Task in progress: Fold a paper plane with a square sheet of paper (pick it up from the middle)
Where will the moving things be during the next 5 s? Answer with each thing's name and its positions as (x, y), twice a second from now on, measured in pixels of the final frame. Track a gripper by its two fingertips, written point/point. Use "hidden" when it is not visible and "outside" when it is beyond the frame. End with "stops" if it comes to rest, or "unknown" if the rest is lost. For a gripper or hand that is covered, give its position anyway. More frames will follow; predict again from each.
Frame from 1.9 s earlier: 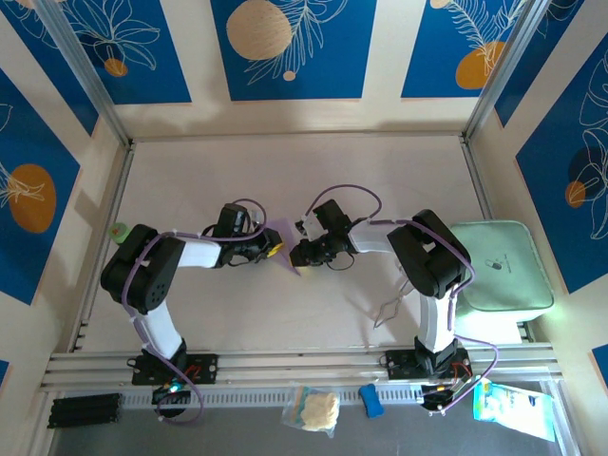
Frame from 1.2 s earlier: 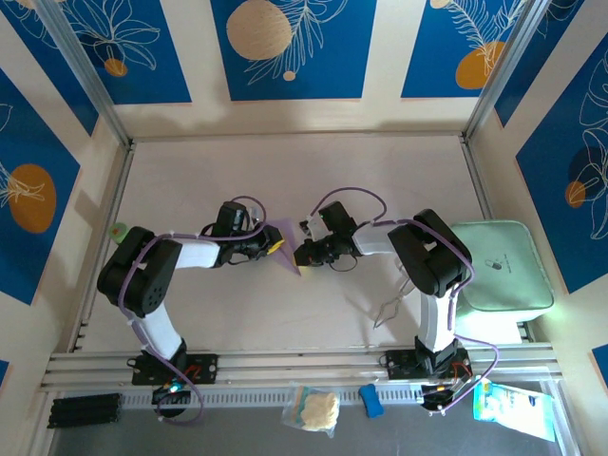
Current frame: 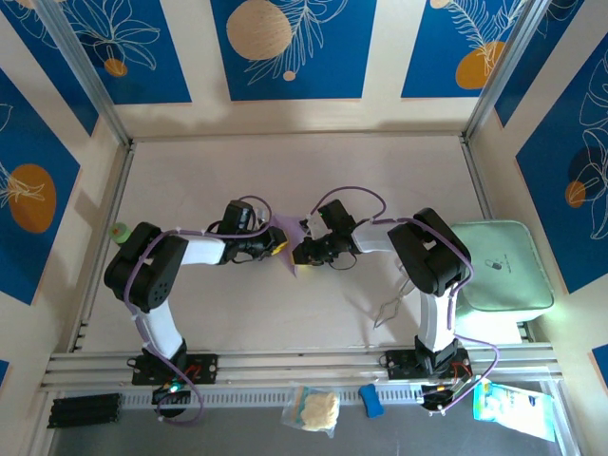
robot's left gripper: (286, 244)/(288, 241) (282, 245)/(285, 242) (280, 250)/(283, 247) (274, 256)/(278, 252) (275, 256)/(279, 252) (275, 256)/(279, 252) (275, 256)/(279, 252) (275, 256)/(279, 252) (275, 256)/(279, 253) (278, 246)/(281, 243) (287, 243)/(289, 242)

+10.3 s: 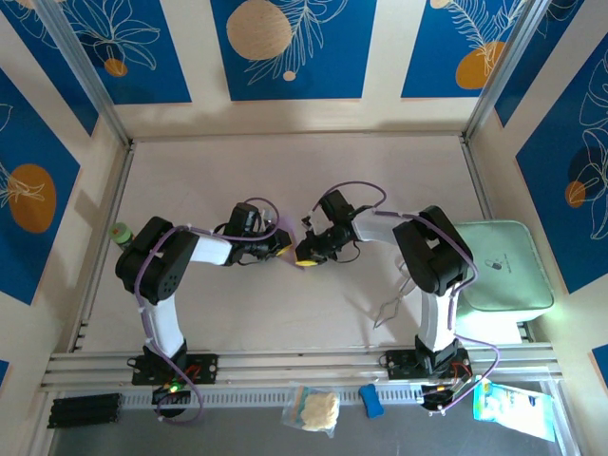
robot's right gripper: (297, 261)/(299, 262) (298, 265)/(300, 266) (298, 263)/(300, 263) (299, 270)/(301, 271) (298, 264)/(300, 265) (298, 265)/(300, 265) (299, 266)/(301, 266) (300, 266)/(301, 266) (301, 266)/(302, 266) (300, 266)/(302, 266) (304, 272)/(306, 272)

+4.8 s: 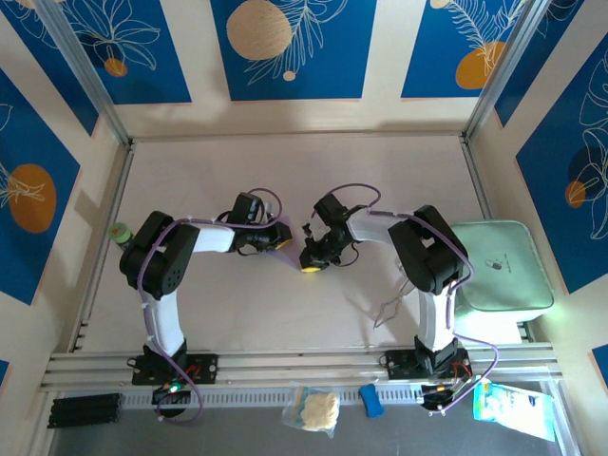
robot's left gripper: (288, 240)/(291, 237) (288, 240)/(291, 238) (288, 240)/(291, 237) (288, 240)/(291, 237) (282, 235)/(285, 233) (270, 224)/(274, 222) (253, 209)/(257, 206) (277, 231)/(281, 229) (282, 238)/(285, 237) stops
robot's right gripper: (303, 270)/(304, 270) (305, 272)/(306, 272) (297, 257)/(299, 257) (300, 263)/(301, 263) (301, 264)/(302, 264) (301, 264)/(302, 264) (302, 264)/(303, 264) (302, 264)/(303, 264) (302, 264)/(303, 264) (304, 263)/(304, 263) (293, 250)/(293, 250)

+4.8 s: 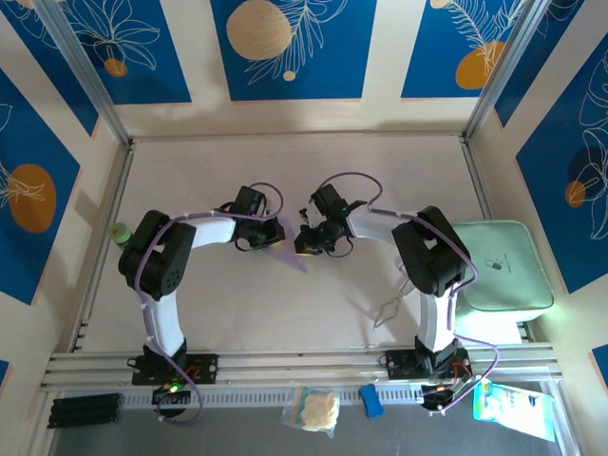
robot's left gripper: (281, 239)/(283, 238) (281, 239)/(282, 239) (280, 239)/(282, 239) (281, 239)/(282, 239) (281, 239)/(282, 239) (281, 239)/(283, 238) (291, 242)/(293, 242) (293, 250)/(294, 250) (284, 241)/(286, 240) (270, 223)/(273, 222) (244, 195)/(253, 191)
robot's right gripper: (297, 253)/(297, 253) (295, 254)/(295, 254) (299, 262)/(299, 262) (309, 274)/(309, 274) (304, 262)/(304, 262) (303, 268)/(303, 268) (303, 268)/(303, 268) (302, 269)/(302, 269) (301, 270)/(302, 270) (301, 268)/(301, 268) (291, 250)/(295, 251)

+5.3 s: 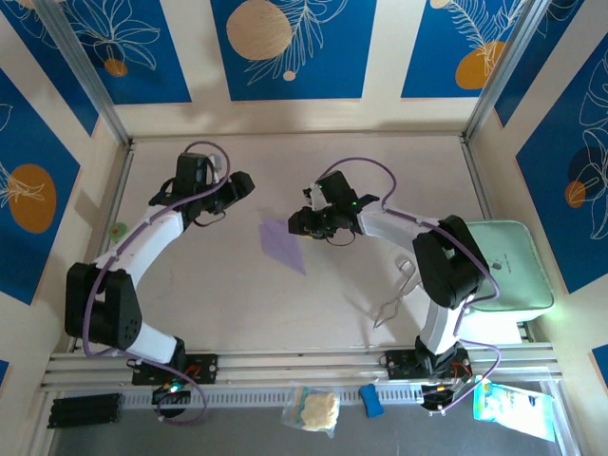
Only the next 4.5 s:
purple paper plane: (281, 243) (282, 243) (282, 243) (281, 238) (282, 220) (278, 218) (280, 216) (280, 214) (266, 211) (246, 215)
robot's left gripper: (234, 198)/(252, 186) (234, 240)/(255, 221) (236, 236)/(257, 217) (243, 234)/(261, 215) (271, 225)/(283, 210) (286, 219)/(291, 211) (286, 215)/(289, 211) (287, 214)/(287, 214) (270, 214)/(271, 214) (253, 221)/(254, 222)
robot's right gripper: (290, 230)/(299, 232) (295, 232)/(303, 234) (292, 236)/(296, 238) (290, 234)/(291, 234) (289, 213)/(289, 214) (290, 210)/(290, 210) (292, 210)/(293, 211) (294, 206)/(297, 211) (331, 192)/(343, 198) (349, 206)/(364, 212)

